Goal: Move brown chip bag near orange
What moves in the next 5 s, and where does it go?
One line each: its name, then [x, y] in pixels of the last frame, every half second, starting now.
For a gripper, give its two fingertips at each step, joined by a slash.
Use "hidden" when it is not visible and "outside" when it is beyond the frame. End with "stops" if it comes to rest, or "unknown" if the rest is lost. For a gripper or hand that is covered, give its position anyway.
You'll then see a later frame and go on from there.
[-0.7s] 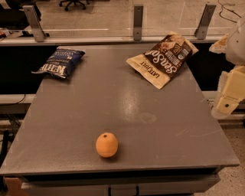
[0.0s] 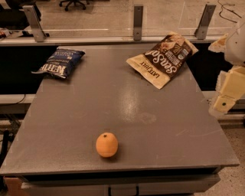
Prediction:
brown chip bag: [163, 60] [163, 60] [163, 60] [163, 60] [163, 60] [163, 60] [163, 60] [162, 60] [159, 59] [156, 62] [147, 76]
robot gripper: [214, 114]/[209, 48] [203, 101]/[204, 41] [192, 87]/[198, 34] [182, 76]/[193, 30] [173, 70]/[188, 29] [169, 67]/[181, 38] [166, 64]/[173, 47] [164, 60]/[168, 52] [165, 55]/[168, 47] [164, 54]/[166, 48] [155, 67]/[157, 60]

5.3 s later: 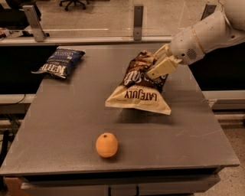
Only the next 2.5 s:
brown chip bag: [140, 85] [136, 89] [132, 94] [129, 96] [131, 93] [131, 93]
robot gripper: [148, 75]/[150, 68] [144, 80]/[146, 72] [140, 85]/[142, 75] [140, 90]/[143, 70] [152, 95]/[153, 48] [176, 79]/[184, 31]

